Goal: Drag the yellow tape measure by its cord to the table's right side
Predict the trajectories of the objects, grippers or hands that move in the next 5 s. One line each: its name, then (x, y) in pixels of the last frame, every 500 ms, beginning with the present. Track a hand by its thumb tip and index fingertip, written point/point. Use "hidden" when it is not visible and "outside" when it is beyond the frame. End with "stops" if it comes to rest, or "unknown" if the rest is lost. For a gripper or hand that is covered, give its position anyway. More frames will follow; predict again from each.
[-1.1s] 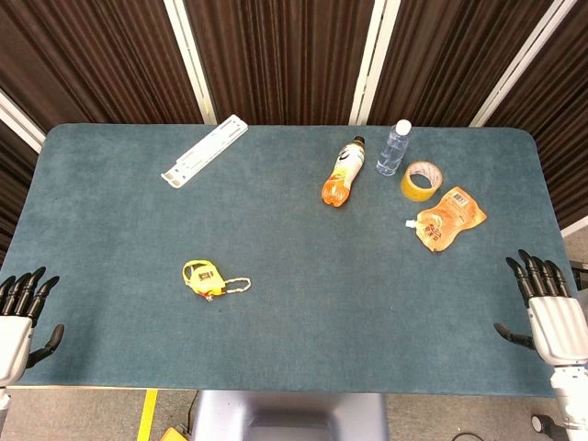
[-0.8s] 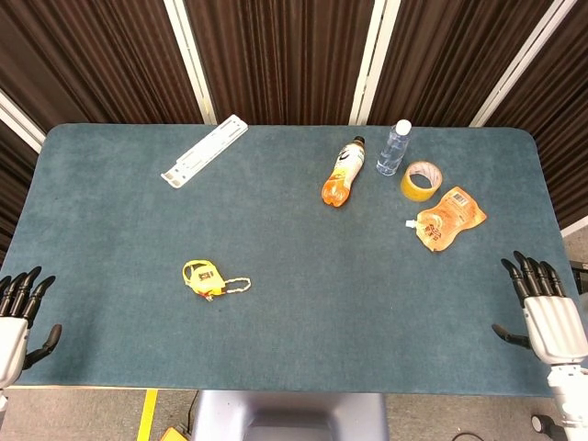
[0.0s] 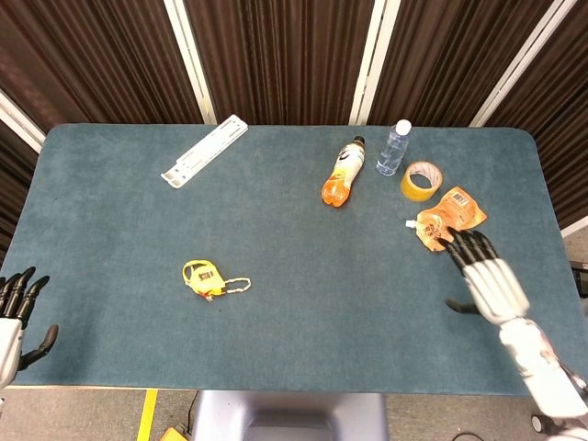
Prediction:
yellow tape measure with cord: (208, 280) (208, 280) (208, 280) (208, 280) (208, 280) (208, 280) (212, 281) (234, 279) (266, 271) (294, 262) (301, 262)
left robot hand: (55, 325)/(49, 277) (47, 327)/(40, 278) (38, 328)/(28, 279) (31, 329)/(19, 279) (25, 330)/(12, 281) (25, 331)/(12, 281) (24, 331)/(10, 281) (22, 331)/(8, 281) (25, 331)/(11, 281) stops
right robot hand: (447, 301)/(439, 240) (336, 288)/(307, 243) (281, 286)/(257, 256) (262, 300)/(240, 271) (255, 300)/(239, 278) (254, 295)/(243, 282) (254, 292)/(248, 285) (274, 280)/(268, 273) (299, 257)/(294, 250) (326, 238)/(321, 231) (369, 253)/(365, 246)

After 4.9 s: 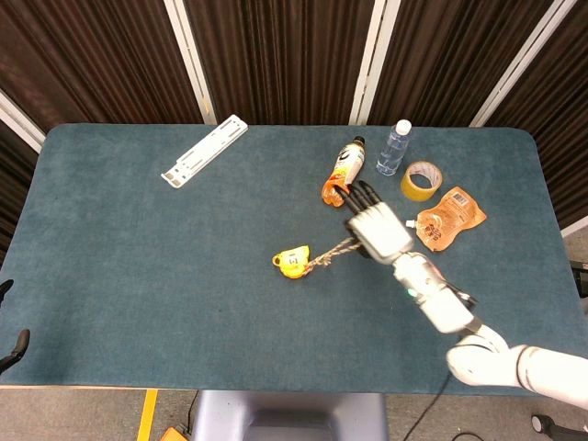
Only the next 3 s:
yellow tape measure with cord: (298, 261) (315, 265) (348, 256) (385, 270) (424, 286) (432, 288) (430, 289)
left robot hand: (27, 330)/(12, 280) (35, 331)/(24, 281) (38, 331)/(28, 282) (43, 332)/(34, 282) stops
right robot hand: (357, 247)/(354, 241) (413, 275)/(411, 267) (465, 282)/(464, 274) (519, 283)/(521, 275) (559, 278)/(562, 261) (518, 280)/(519, 227) (481, 286)/(482, 216)

